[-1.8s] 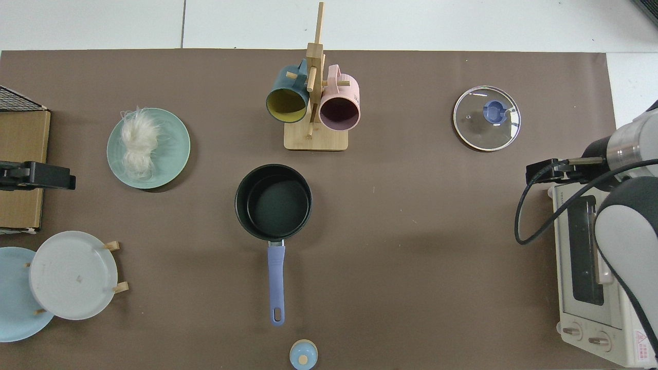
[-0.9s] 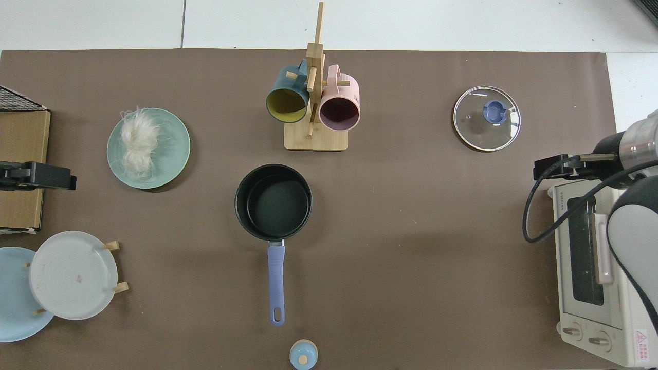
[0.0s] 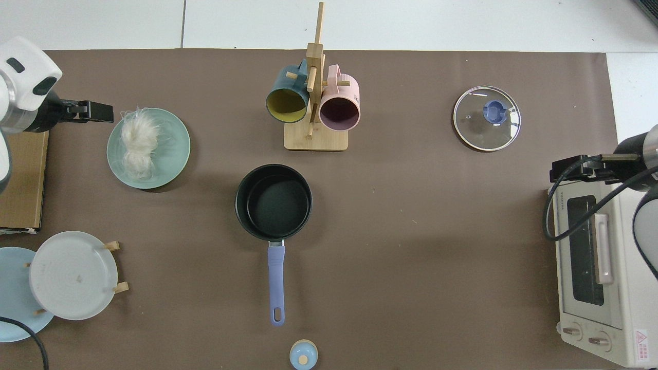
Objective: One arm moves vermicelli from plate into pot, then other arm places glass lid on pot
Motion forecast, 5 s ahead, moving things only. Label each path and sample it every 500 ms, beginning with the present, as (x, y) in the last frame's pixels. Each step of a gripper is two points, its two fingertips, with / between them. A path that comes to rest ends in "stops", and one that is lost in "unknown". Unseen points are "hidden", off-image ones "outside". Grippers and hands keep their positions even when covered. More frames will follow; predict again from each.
white vermicelli bundle: (139, 144) (139, 144) (139, 144) (139, 144) (128, 140) (157, 150) (242, 184) (271, 204) (277, 205) stops
glass lid with blue knob: (486, 118) (486, 118) (486, 118) (486, 118) (486, 118) (486, 118) (486, 118) (491, 112) (505, 111) (523, 132) (503, 150)
robot's left gripper: (108, 116)/(61, 116) (150, 135)/(111, 134) (156, 136)/(118, 138) (162, 139)/(126, 141) (144, 138)/(126, 140) (152, 139)/(133, 142) (269, 173)/(251, 177) (281, 193)/(265, 196) (287, 195)/(271, 199) (280, 182)/(242, 191) (202, 160)/(150, 168)
robot's right gripper: (610, 179)/(558, 177) (572, 114)/(527, 113) (525, 108)/(487, 106) (516, 108)/(480, 107) (514, 108)/(479, 107) (513, 108)/(478, 108) (509, 109)/(480, 108) (509, 105)/(486, 104) (529, 97)/(503, 97) (554, 125)/(524, 126) (532, 137)/(502, 139)

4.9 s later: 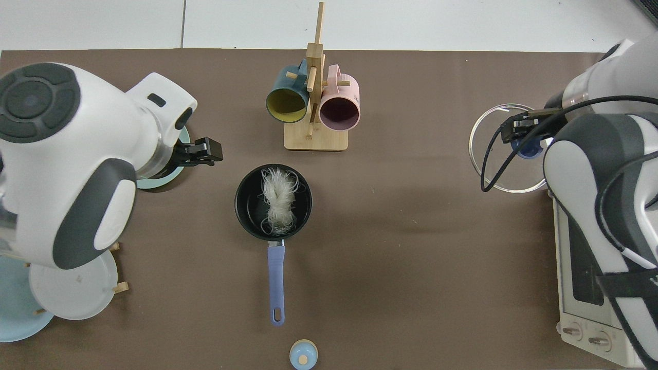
glass lid with blue knob: (515, 148) (406, 168) (299, 189) hidden hidden hidden hidden hidden hidden hidden hidden
robot's left gripper: (212, 161)/(162, 169) (133, 166)/(76, 170) (106, 163)/(51, 171) (88, 165)/(33, 176) (86, 162)/(31, 172) (77, 162)/(23, 173) stops
robot's right gripper: (541, 136)/(511, 138) (414, 164)/(383, 163) (323, 172)/(296, 171) (302, 174)/(275, 174) (287, 180)/(260, 181) (287, 181)/(261, 182) (287, 182)/(261, 182) (287, 183)/(261, 185) (287, 186)/(261, 187) stops

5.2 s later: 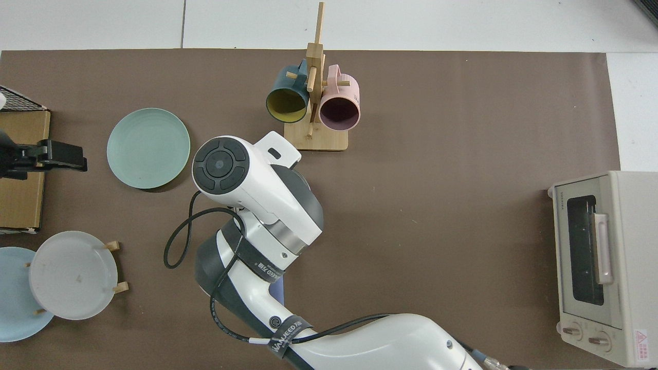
robot's right gripper: (288, 191)/(260, 192) (311, 178)/(265, 178) (460, 159)/(404, 153) (539, 160)/(489, 155) (565, 167)/(516, 160) (572, 166)/(523, 161) (586, 166)/(536, 159) (586, 163)/(538, 154) (595, 163)/(545, 154) (600, 162)/(549, 154) (600, 162)/(550, 154)

